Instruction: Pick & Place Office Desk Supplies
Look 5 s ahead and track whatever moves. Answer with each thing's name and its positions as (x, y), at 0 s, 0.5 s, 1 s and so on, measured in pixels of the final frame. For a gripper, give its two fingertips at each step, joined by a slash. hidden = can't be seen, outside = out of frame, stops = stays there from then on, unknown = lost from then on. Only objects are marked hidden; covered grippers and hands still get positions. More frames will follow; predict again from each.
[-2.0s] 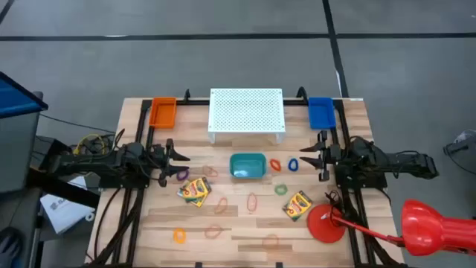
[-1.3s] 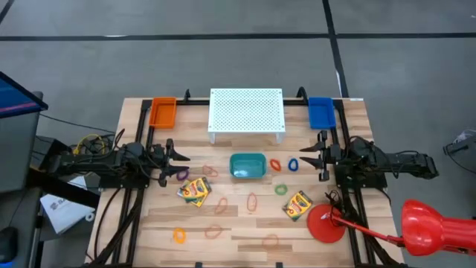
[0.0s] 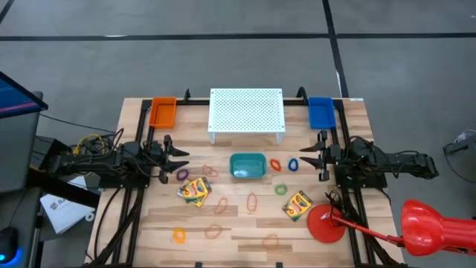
robot's left gripper: (190, 155)/(189, 162) (188, 151)/(187, 158) (187, 153)/(185, 160) (192, 156)/(188, 164) (198, 144)/(200, 153) (192, 163)/(196, 171) (193, 169)/(195, 175) (198, 173)/(200, 180) (198, 183)/(199, 190) (200, 183)/(201, 190) (204, 184)/(204, 185)
robot's right gripper: (299, 157)/(299, 151) (307, 151)/(306, 144) (311, 147)/(310, 141) (298, 153)/(297, 148) (299, 144)/(299, 140) (298, 144)/(298, 140) (298, 154)/(298, 149) (295, 162)/(294, 157) stops

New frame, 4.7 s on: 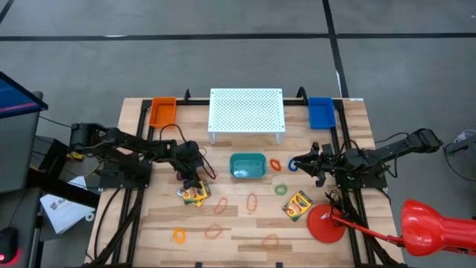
yellow crayon box: (196, 191) (200, 190) (204, 189) (214, 190) (231, 185) (244, 172) (247, 166) stops
robot's left gripper: (200, 184)/(201, 188) (205, 184)/(205, 184) (210, 182)/(210, 183) (216, 180)/(216, 181) (238, 183)/(238, 184) (253, 164)/(252, 165) (257, 163)/(256, 164) (257, 163)/(256, 166) (257, 158)/(256, 166) (215, 179)/(214, 188) (205, 187)/(203, 195)

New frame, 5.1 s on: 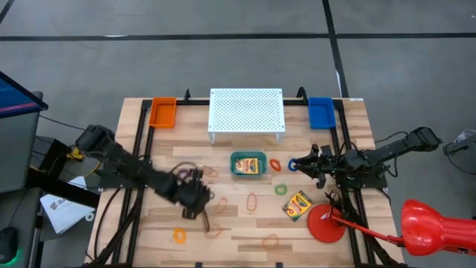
yellow crayon box: hidden (193, 193) (193, 193) (193, 193) (191, 192) (189, 192) (197, 193) (207, 194) (217, 196) stops
robot's left gripper: (204, 192)/(203, 200) (204, 206)/(203, 214) (198, 201)/(198, 209) (198, 199)/(199, 206) (199, 197)/(200, 202) (201, 199)/(201, 199) (208, 196)/(208, 196) (215, 192)/(215, 192) (219, 189)/(219, 189) (219, 192)/(219, 192) (219, 194)/(219, 194)
robot's right gripper: (293, 166)/(293, 161) (294, 169)/(293, 164) (295, 171)/(294, 166) (295, 171)/(294, 166) (295, 171)/(294, 166) (295, 171)/(294, 166) (294, 171)/(293, 166) (292, 172)/(292, 167) (287, 180)/(286, 174) (260, 182)/(260, 170) (243, 188)/(242, 176)

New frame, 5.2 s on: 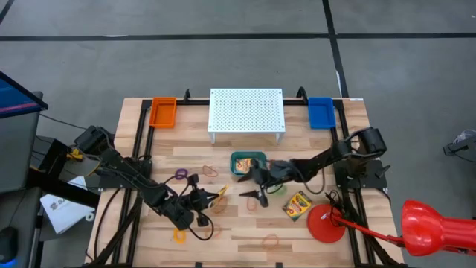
robot's right gripper: (239, 195)/(237, 183) (230, 192)/(228, 179) (230, 195)/(226, 183) (230, 197)/(227, 184) (226, 198)/(222, 186) (231, 197)/(228, 185) (229, 197)/(225, 185) (228, 202)/(223, 190) (223, 201)/(218, 189) (222, 200)/(220, 196) (220, 193)/(220, 193)

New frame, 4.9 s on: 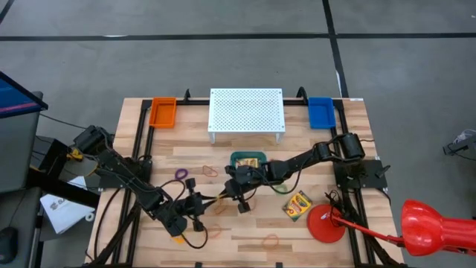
yellow crayon box: (222, 197) (224, 185) (235, 174) (250, 162) (250, 160) (249, 162) stops
robot's left gripper: (216, 198)/(216, 200) (206, 187)/(207, 192) (201, 182)/(202, 187) (200, 181)/(202, 185) (200, 181)/(202, 185) (200, 181)/(202, 185) (200, 181)/(202, 186) (200, 182)/(202, 187) (200, 182)/(202, 187) (201, 184)/(202, 188) (203, 188)/(204, 193)
robot's right gripper: (220, 195)/(220, 195) (226, 181)/(226, 180) (236, 175)/(237, 174) (259, 160)/(260, 160) (256, 161)/(256, 161) (252, 163)/(254, 163) (250, 163)/(254, 160) (253, 158)/(258, 153) (271, 162)/(277, 156) (285, 187)/(289, 180) (304, 189)/(311, 184)

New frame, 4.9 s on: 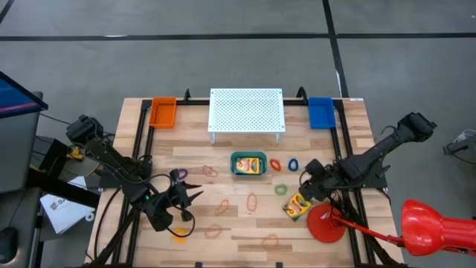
yellow crayon box: (297, 205) (297, 205) (297, 205) (297, 205) (297, 205) (297, 205) (295, 206) (292, 206) (282, 198) (278, 196) (273, 191)
green hair tie: (281, 189) (281, 189) (281, 189) (281, 189) (281, 189) (281, 189) (281, 189) (281, 189) (275, 176) stops
robot's right gripper: (302, 187)/(309, 182) (311, 196)/(319, 191) (306, 198)/(313, 193) (306, 198)/(312, 195) (304, 202)/(310, 199) (306, 201)/(310, 199) (306, 202)/(308, 200) (304, 203)/(305, 203) (294, 196)/(294, 196) (285, 199)/(285, 199) (275, 195)/(275, 195)

